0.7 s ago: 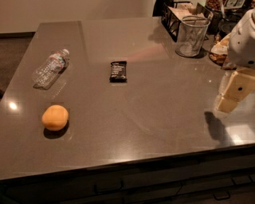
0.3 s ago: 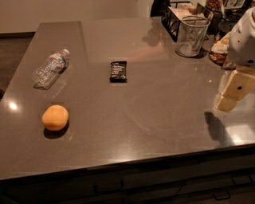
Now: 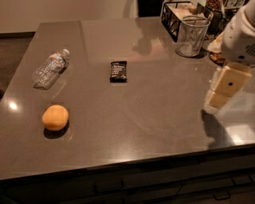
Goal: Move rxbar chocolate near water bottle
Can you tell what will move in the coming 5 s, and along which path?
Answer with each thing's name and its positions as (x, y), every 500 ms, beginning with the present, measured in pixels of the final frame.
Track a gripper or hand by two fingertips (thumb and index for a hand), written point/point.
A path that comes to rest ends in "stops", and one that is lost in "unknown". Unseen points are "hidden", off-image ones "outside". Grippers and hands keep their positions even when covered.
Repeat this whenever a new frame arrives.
robot gripper: (209, 112)/(208, 49) (182, 103)/(194, 49) (147, 96)/(173, 52) (126, 93)/(161, 55) (117, 89)/(157, 56) (114, 82)/(157, 55) (108, 75)/(155, 56) (103, 69)/(153, 58) (102, 67)/(152, 61) (102, 68)/(151, 64) (99, 70)/(146, 67)
human hand: outside outside (48, 6)/(49, 11) (13, 19)/(13, 24) outside outside outside outside outside outside outside

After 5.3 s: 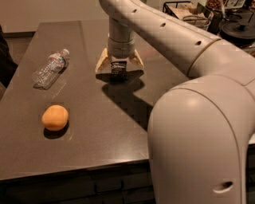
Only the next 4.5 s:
black rxbar chocolate bar: (118, 72) (118, 72) (117, 71) (116, 71) (116, 71) (111, 70) (96, 67) (91, 66) (86, 65) (85, 66)
robot gripper: (96, 73)/(143, 69) (102, 74)/(134, 71) (110, 73)/(124, 71) (109, 73)/(124, 71) (110, 73)/(125, 71) (104, 72)/(120, 69) (89, 69)/(104, 65) (83, 68)/(98, 63) (77, 67)/(91, 61) (76, 69)/(90, 63)
human hand: outside outside outside outside (27, 27)/(27, 31) (24, 28)/(22, 32) (16, 29)/(14, 33) (21, 26)/(19, 30) (26, 22)/(24, 27) (17, 2)/(14, 4)

